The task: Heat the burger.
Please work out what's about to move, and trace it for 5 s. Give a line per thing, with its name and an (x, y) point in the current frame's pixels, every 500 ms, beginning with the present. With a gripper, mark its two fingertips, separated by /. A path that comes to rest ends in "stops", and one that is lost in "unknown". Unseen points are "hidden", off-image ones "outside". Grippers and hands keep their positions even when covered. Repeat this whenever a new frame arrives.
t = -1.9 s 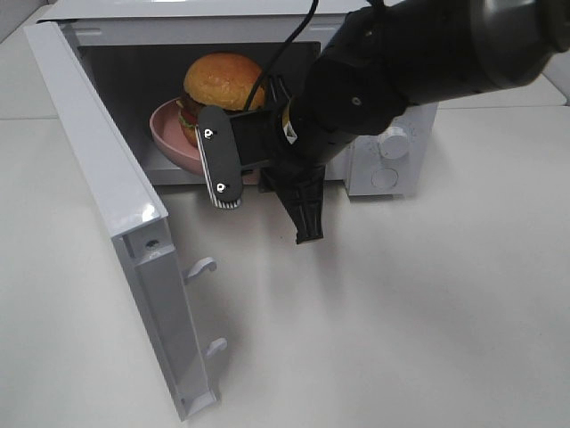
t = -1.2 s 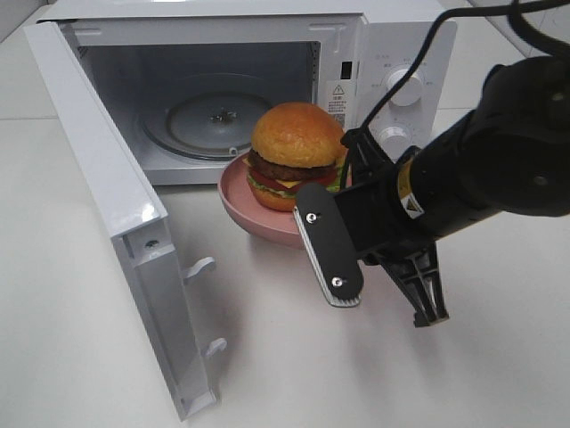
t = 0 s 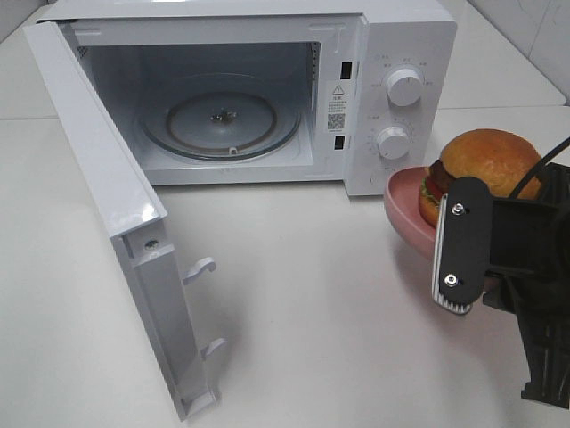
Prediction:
pink plate: (477, 221) (547, 229) (551, 239) (553, 248) (550, 252) stops
burger: (483, 185) (558, 206) hidden hidden hidden (555, 218) stops
right gripper: (509, 273)/(515, 250) (522, 273)/(533, 253) (514, 277)/(526, 259) (505, 284)/(521, 269) (485, 297)/(521, 286) (467, 271)/(534, 261) (527, 234)/(568, 226) outside outside outside outside

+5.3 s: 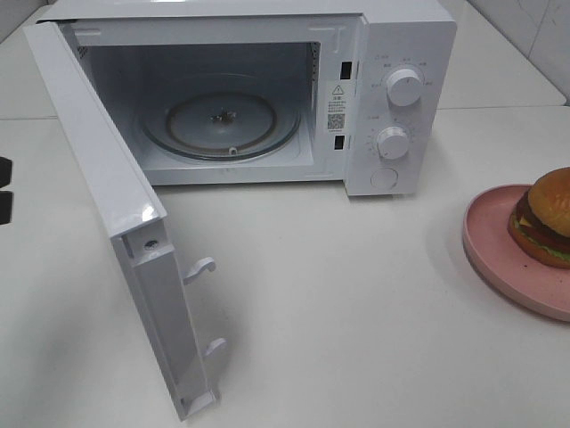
white microwave door: (123, 207) (139, 200) (185, 173) (199, 133) (205, 114) stops
left gripper: (12, 207)/(11, 171) (94, 200)/(82, 163) (129, 178)/(115, 144) (206, 170)/(190, 135) (281, 153)/(263, 119) (277, 140)/(270, 104) (219, 132)/(235, 92) (161, 124)/(199, 80) outside outside outside

